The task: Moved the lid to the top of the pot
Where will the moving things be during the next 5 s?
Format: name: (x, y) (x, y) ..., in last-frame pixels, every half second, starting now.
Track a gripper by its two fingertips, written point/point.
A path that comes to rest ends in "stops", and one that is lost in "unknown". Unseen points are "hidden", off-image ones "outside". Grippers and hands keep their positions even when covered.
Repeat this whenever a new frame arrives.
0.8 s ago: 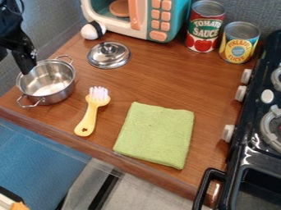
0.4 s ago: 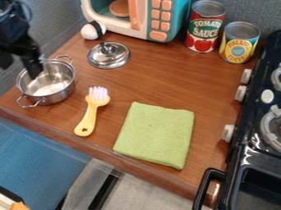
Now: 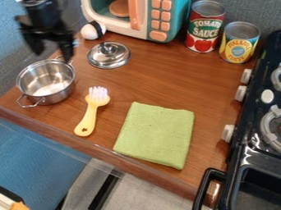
silver pot lid: (109, 55) (109, 55) (109, 55) (112, 52) (113, 51) (112, 52) (112, 52) (113, 52) (112, 52) (114, 54) (97, 40)
black robot gripper: (39, 53)/(68, 61) (70, 53)/(96, 59) (102, 52)/(124, 56) (104, 50)/(123, 53) (106, 43)/(112, 43) (104, 44)/(110, 44) (103, 44)/(121, 43) (105, 47)/(124, 47) (107, 50)/(119, 51) (109, 50)/(119, 51) (91, 36)/(101, 36)

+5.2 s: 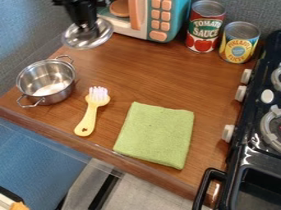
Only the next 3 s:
silver pot lid: (87, 33) (49, 58) (34, 75) (41, 80) (51, 78) (52, 75) (52, 74)
black robot gripper: (82, 29)/(92, 28) (44, 54)/(55, 54) (28, 70)/(39, 70) (35, 76)/(46, 76) (45, 74)/(55, 74) (46, 70)/(57, 71) (46, 70)/(56, 71)

